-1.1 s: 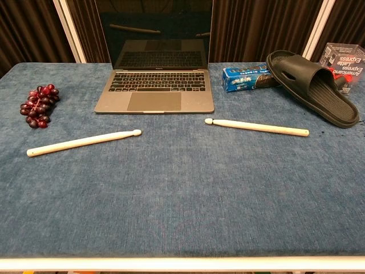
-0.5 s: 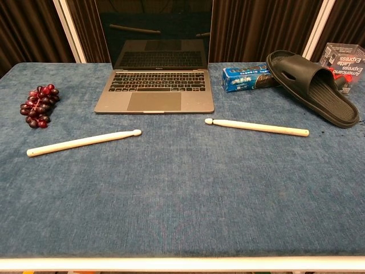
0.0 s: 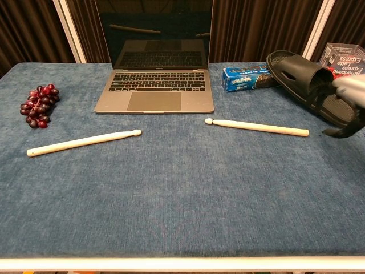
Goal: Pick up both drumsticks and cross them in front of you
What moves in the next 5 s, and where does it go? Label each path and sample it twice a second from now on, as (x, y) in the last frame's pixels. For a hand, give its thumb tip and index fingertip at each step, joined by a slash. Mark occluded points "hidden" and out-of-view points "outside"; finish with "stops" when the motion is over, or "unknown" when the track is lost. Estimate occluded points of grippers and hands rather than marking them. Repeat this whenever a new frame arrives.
wooden drumstick with dark neck ring: (257, 127) (257, 127) (257, 127) (257, 125) (256, 120) (274, 77) (306, 33) (307, 44) (308, 49) (309, 52) (310, 56)
left robot hand: outside outside outside outside outside outside (32, 131)/(41, 113) (54, 148)/(60, 136) (46, 154)/(53, 139) (46, 154)/(52, 142) (48, 153)/(51, 143)
right robot hand: (323, 132)/(309, 106) (298, 133)/(288, 120) (290, 135)/(284, 124) (288, 135)/(282, 124) (286, 128)/(280, 118) (306, 89)/(300, 75) (339, 48)/(334, 35) (340, 59)/(335, 46) (341, 63)/(335, 51) (341, 66)/(336, 54) (342, 70)/(336, 58)

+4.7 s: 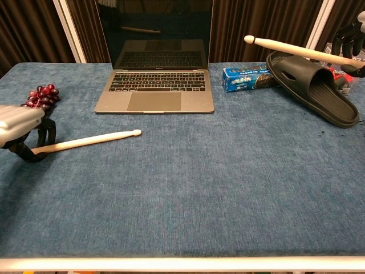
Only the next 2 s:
wooden drumstick with dark neck ring: (309, 53) (310, 58) (281, 73) (231, 79) (187, 76)
plain wooden drumstick: (84, 142) (84, 138) (92, 103) (122, 75) (160, 61)
left robot hand: (47, 154)/(51, 143) (49, 152)/(51, 143) (57, 133)/(57, 124) (84, 116)/(83, 108) (115, 108)/(114, 100)
right robot hand: (341, 67)/(335, 55) (342, 72)/(336, 59) (313, 96)/(309, 84) (267, 113)/(264, 101) (229, 117)/(225, 103)

